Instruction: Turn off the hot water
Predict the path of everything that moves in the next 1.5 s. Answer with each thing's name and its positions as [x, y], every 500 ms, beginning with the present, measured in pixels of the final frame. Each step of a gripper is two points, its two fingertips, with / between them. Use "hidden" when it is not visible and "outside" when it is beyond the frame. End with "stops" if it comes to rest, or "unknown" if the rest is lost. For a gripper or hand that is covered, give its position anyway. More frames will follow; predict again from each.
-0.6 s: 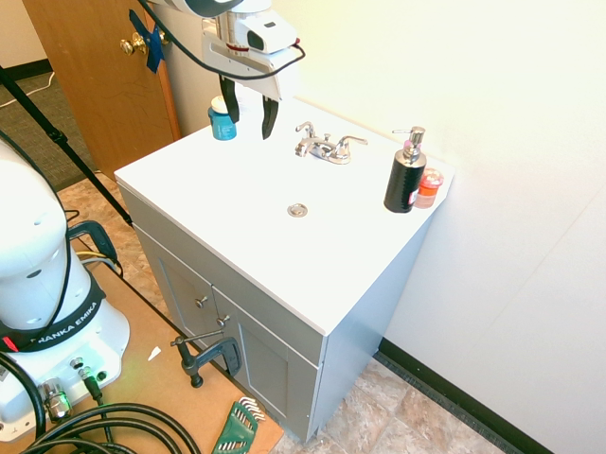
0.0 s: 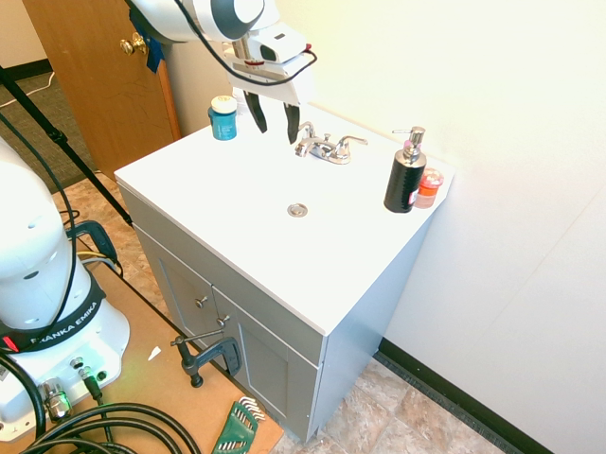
robot gripper: [264, 132]/[292, 143] [285, 133]/[312, 140] [306, 133]/[332, 137] [297, 128]/[322, 133]

